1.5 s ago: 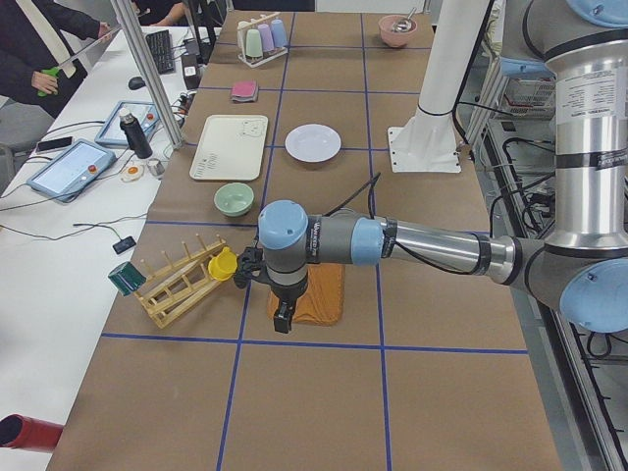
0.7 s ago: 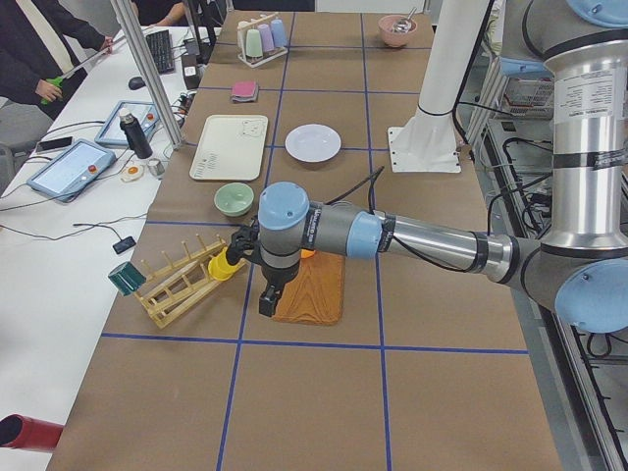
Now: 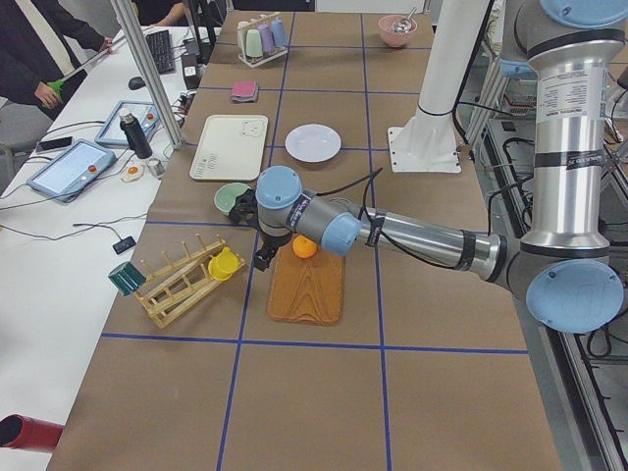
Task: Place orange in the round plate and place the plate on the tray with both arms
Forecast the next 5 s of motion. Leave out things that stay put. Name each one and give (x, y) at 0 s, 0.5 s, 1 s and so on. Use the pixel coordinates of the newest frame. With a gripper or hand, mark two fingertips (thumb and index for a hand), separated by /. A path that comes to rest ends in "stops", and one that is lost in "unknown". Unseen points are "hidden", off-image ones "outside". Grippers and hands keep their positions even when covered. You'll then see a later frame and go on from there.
orange: (304, 246) (304, 246) (304, 246) (304, 244) (305, 210) (306, 185) (307, 164) (309, 144) stops
left gripper: (260, 270)/(267, 260) (274, 265)/(280, 254) (288, 261)/(294, 249) (300, 254)/(306, 241) (302, 220)/(308, 207) (304, 194)/(309, 182) (307, 173)/(311, 161) (310, 152)/(313, 141) (302, 147)/(304, 137) (286, 164)/(290, 155) (262, 232)/(266, 222)
right gripper: outside outside outside (305, 22)/(307, 18) (303, 22)/(306, 18) (303, 27)/(307, 26) (303, 36)/(310, 37) (304, 45)/(313, 49) (310, 56)/(319, 62) (318, 67)/(327, 75) (325, 76)/(335, 85)

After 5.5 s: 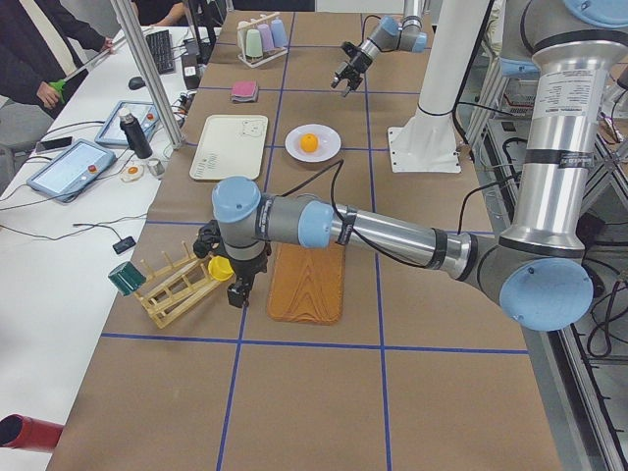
orange: (309, 143) (309, 143) (308, 143) (305, 143) (302, 143) (294, 138) (274, 124) (232, 127) (216, 139) stops
white round plate: (313, 143) (313, 143) (312, 143) (310, 143) (308, 143) (301, 136) (283, 119) (241, 123) (224, 138) stops
left gripper: (235, 306)/(241, 295) (246, 321)/(251, 310) (253, 333)/(258, 321) (254, 334)/(258, 322) (255, 335)/(259, 323) (255, 335)/(259, 323) (256, 332)/(259, 320) (253, 328)/(256, 316) (253, 319)/(256, 307) (258, 324)/(260, 313) (263, 330)/(265, 318)
right gripper: (333, 86)/(343, 96) (330, 104)/(343, 114) (328, 118)/(341, 127) (325, 120)/(334, 127) (323, 122)/(327, 127) (316, 116)/(318, 121) (299, 101)/(300, 106) (259, 108)/(260, 113) (243, 120)/(244, 125) (251, 95)/(253, 99) (259, 69)/(261, 74)

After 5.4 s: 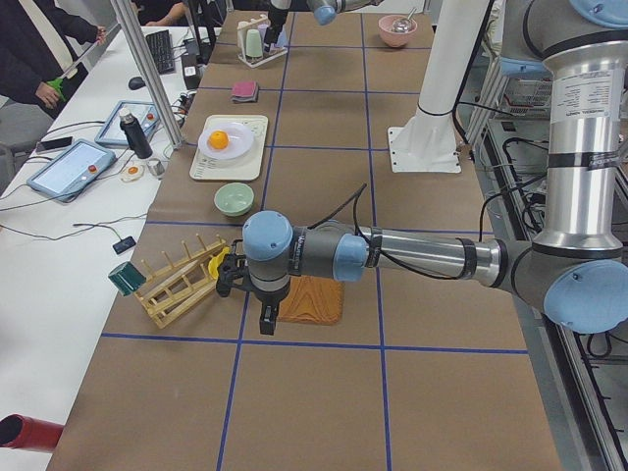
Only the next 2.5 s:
green-handled stick: (82, 55) (70, 48) (58, 41) (47, 34) stops
left gripper: (267, 335)/(269, 323) (272, 340)/(274, 328) (278, 345)/(280, 333) (283, 350)/(285, 338) stops
hand on the left: (57, 90)/(59, 98) (50, 65)/(53, 74) (44, 40)/(47, 50) (38, 17)/(42, 27) stops

